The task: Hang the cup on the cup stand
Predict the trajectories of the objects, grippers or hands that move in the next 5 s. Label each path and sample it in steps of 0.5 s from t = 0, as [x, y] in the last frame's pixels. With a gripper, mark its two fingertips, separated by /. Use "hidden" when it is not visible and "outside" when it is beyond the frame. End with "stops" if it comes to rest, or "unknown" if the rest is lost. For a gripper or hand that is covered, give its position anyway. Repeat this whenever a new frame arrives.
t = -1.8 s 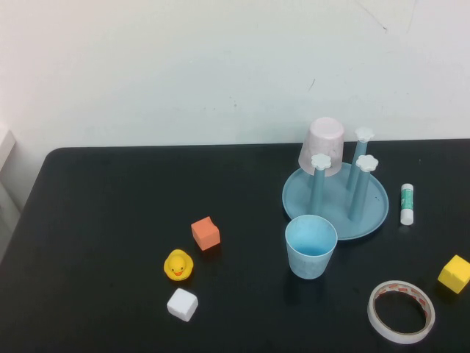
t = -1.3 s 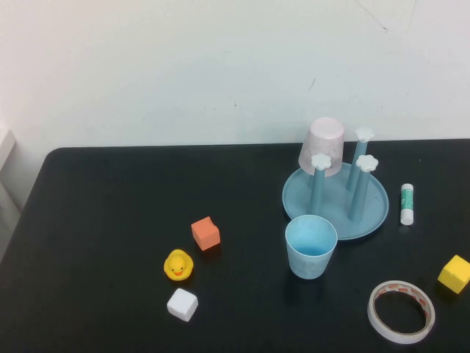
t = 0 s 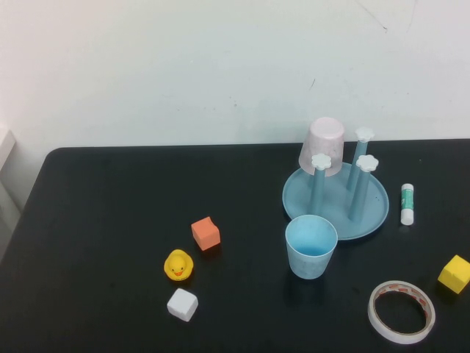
light blue plastic cup: [311, 246] [311, 246] [311, 246] [311, 246] [311, 246] [311, 246] [311, 246] [311, 246] [314, 255] [233, 236] [95, 200]
robot's left gripper: outside outside outside outside outside outside outside outside outside [15, 274]/[15, 273] [38, 274]/outside
robot's right gripper: outside outside outside outside outside outside [343, 223]/[360, 202] [322, 232]/[338, 215] [326, 245]/[327, 244] [306, 206]/[306, 205] [124, 154]/[125, 153]

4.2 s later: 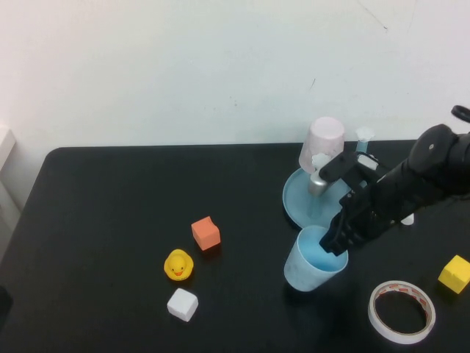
light blue plastic cup: [315, 258] [178, 222] [60, 207] [29, 267] [25, 273] [10, 256] [4, 228] [48, 223] [112, 132] [263, 75] [346, 72]
robot's left gripper: outside [19, 265]/[7, 240] [29, 270]/outside [14, 264]/outside [11, 261]/outside outside outside [24, 161]/[82, 198] [95, 84]/[140, 122] [268, 23]/[296, 45] [361, 43]/[390, 63]
robot's right gripper: [325, 247]/[326, 247] [242, 172]/[243, 171] [70, 168]/[71, 166] [21, 233]/[22, 231] [12, 264]/[30, 223] [80, 317]/[89, 256] [401, 312]/[401, 310] outside outside stops

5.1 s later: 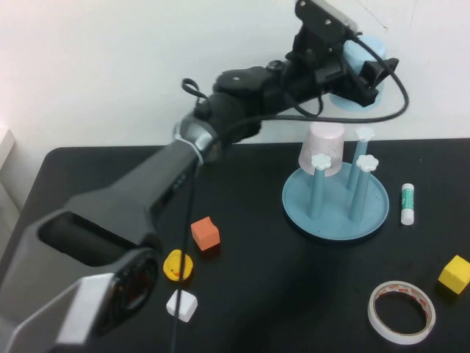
light blue plastic cup: [358, 74] [370, 107] [377, 121] [372, 107] [370, 116] [367, 135] [365, 150] stops
robot's left gripper: [363, 38]/[393, 58] [375, 72]/[405, 92] [378, 88]/[408, 106] [372, 73]/[404, 86] [365, 89]/[397, 98] [363, 91]/[397, 101] [366, 80]/[401, 90] [357, 17]/[359, 18] outside outside outside

